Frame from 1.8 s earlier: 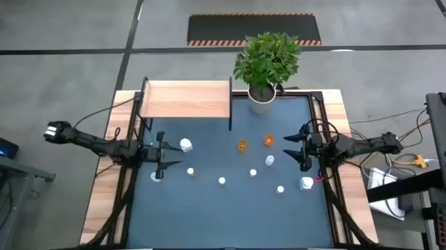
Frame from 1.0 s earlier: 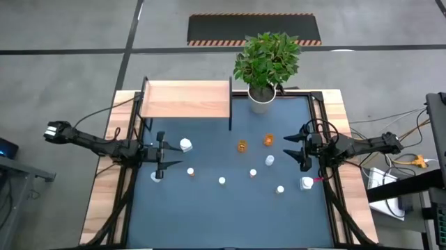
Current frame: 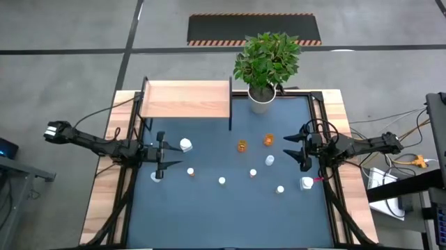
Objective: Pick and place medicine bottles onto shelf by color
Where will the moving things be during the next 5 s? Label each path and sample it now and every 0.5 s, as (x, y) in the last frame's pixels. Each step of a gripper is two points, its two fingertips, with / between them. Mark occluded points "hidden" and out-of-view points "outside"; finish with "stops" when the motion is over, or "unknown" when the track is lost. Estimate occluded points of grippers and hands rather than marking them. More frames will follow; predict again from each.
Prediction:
robot's left gripper: (183, 152)/(183, 161) (183, 152)/(183, 161) (177, 145)/(177, 154) (170, 139)/(169, 149) (162, 132)/(163, 142) (153, 125)/(156, 135) (151, 124)/(154, 134) stops
robot's right gripper: (280, 152)/(281, 141) (280, 152)/(281, 141) (281, 150)/(280, 142) (281, 150)/(280, 142) (281, 144)/(281, 137) (277, 144)/(277, 135) (264, 143)/(266, 133) (263, 157)/(266, 148) (270, 164)/(272, 154) stops

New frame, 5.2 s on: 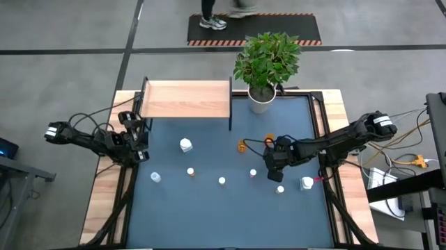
small white round bottle: hidden hidden (266, 161) (243, 158) (215, 140) hidden hidden hidden hidden hidden hidden
robot's right gripper: (268, 166)/(270, 156) (268, 163)/(270, 157) (266, 163)/(267, 157) (242, 159)/(243, 152) (214, 136)/(215, 129) (214, 113)/(217, 108) (216, 111)/(219, 105) (215, 109)/(219, 101) (214, 109)/(218, 100) (224, 146)/(226, 134) (236, 174)/(235, 162)

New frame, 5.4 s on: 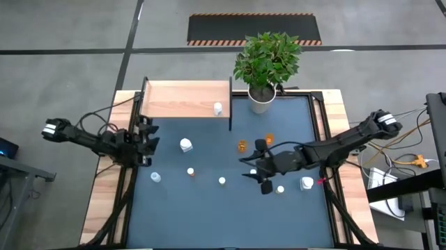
large white square bottle: (186, 145) hidden hidden hidden hidden hidden hidden hidden (194, 153) (194, 149) (180, 123)
robot's left gripper: (165, 130)/(165, 140) (180, 135)/(178, 144) (200, 144)/(199, 153) (207, 156)/(209, 164) (187, 149)/(191, 158) (184, 136)/(188, 148) (183, 138)/(187, 150) (184, 140)/(188, 148) (188, 146)/(191, 153) (195, 145)/(196, 153) (178, 113)/(178, 122)
robot's right gripper: (242, 174)/(241, 162) (251, 169)/(250, 157) (255, 158)/(253, 147) (262, 158)/(260, 147) stops

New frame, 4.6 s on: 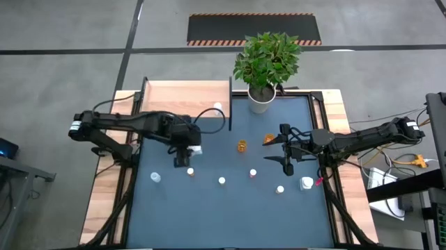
large white square bottle: (194, 148) (177, 117) (174, 110) (168, 108) (169, 108) (169, 108) (169, 108) (169, 108) (168, 107) hidden hidden
robot's left gripper: (193, 139)/(192, 148) (175, 109)/(175, 118) (172, 103)/(172, 111) (167, 101)/(167, 109) (168, 100)/(168, 109) (167, 98)/(167, 107) (166, 98)/(167, 107) (166, 99)/(166, 108) (164, 94)/(164, 104) (182, 101)/(184, 111) (182, 110)/(183, 111)

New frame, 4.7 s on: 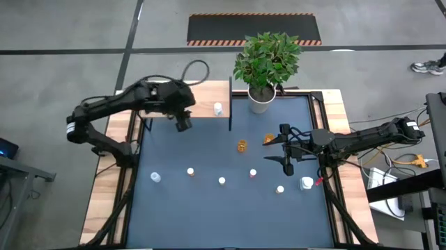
robot's left gripper: (188, 104)/(191, 111) (180, 107)/(180, 108) (174, 103)/(174, 103) (169, 103)/(169, 103) (165, 102)/(165, 102) (166, 106)/(166, 106) (180, 104)/(180, 104) (167, 104)/(167, 104) (160, 111)/(160, 111) (158, 107)/(158, 107) (179, 119)/(179, 119)

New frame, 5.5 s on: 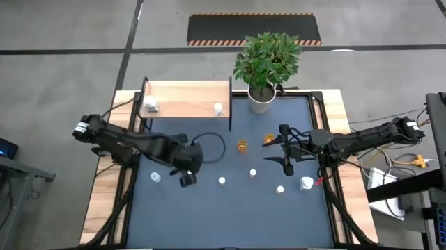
robot's left gripper: (195, 162)/(195, 162) (195, 169)/(196, 176) (191, 167)/(193, 177) (190, 167)/(192, 176) (191, 169)/(192, 174) (195, 170)/(196, 176) (193, 132)/(195, 137) (181, 92)/(184, 97) (177, 80)/(180, 84) stops

